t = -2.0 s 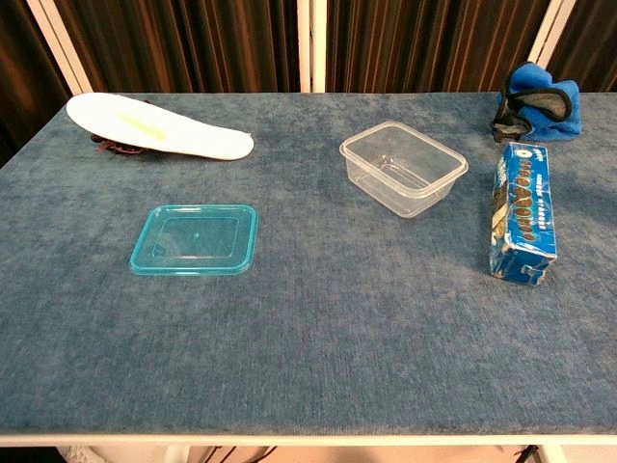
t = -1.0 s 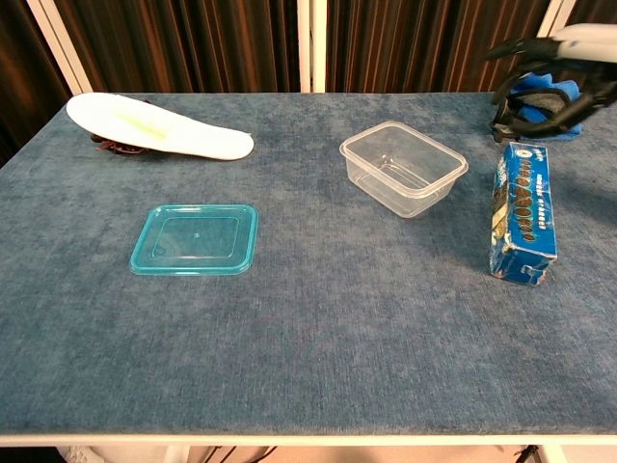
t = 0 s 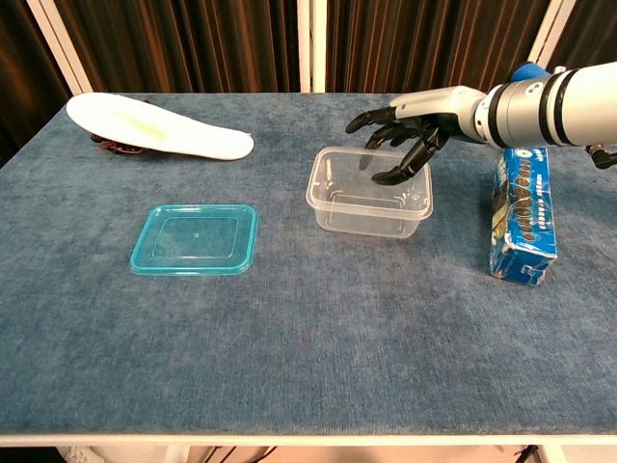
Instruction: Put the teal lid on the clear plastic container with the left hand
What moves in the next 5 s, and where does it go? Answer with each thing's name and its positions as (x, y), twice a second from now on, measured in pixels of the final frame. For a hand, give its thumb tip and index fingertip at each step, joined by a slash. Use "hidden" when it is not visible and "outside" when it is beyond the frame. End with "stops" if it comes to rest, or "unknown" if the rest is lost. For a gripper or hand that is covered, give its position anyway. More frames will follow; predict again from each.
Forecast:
teal plastic lid: (195, 239) (195, 239) (195, 239) (195, 239) (195, 239) (195, 239) (195, 239) (204, 226) (239, 171) (316, 155) (383, 167)
left robot hand: outside outside (40, 248)/(105, 140) (109, 269)/(160, 173) (144, 271)/(186, 183) (165, 280)/(203, 196) (175, 283)/(208, 203) (183, 268)/(217, 190) (215, 214)/(250, 134) (294, 198)/(321, 118) (369, 206)/(388, 131)
right robot hand: (373, 178)/(347, 131) (403, 179)/(372, 101) (590, 103)/(577, 21) outside outside outside outside outside outside outside outside

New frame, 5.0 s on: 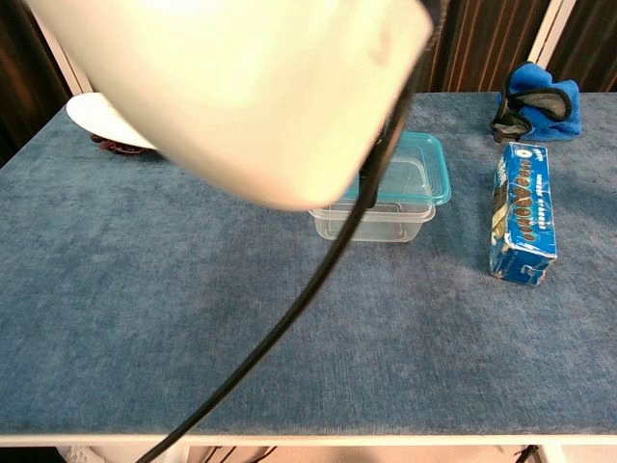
teal plastic lid: (383, 167) (373, 178) (364, 183) (373, 187) (375, 190) stops
left robot hand: (369, 206)/(388, 131) (361, 215)/(378, 144) (351, 218)/(369, 148) (360, 222)/(378, 151) (365, 226)/(385, 155) (367, 223)/(390, 152) (394, 217)/(424, 143) (335, 210)/(369, 158) (323, 225)/(361, 169) (320, 231)/(359, 174) (338, 220)/(386, 164)

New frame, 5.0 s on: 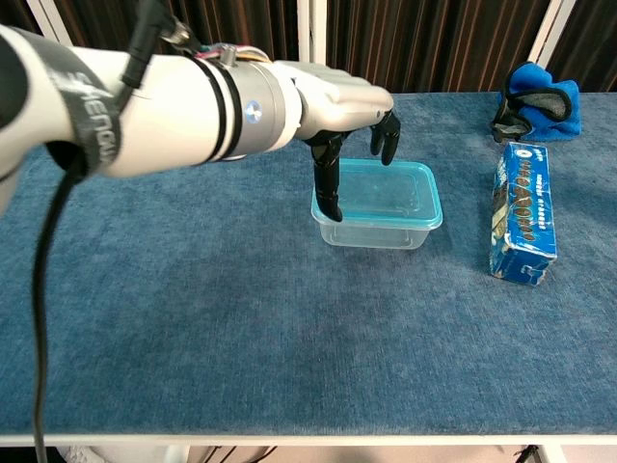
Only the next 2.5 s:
left robot hand: (338, 220)/(386, 164) (319, 234)/(372, 186) (289, 257)/(343, 212) (289, 258)/(342, 212) (263, 214)/(309, 161) (152, 101)/(181, 29)

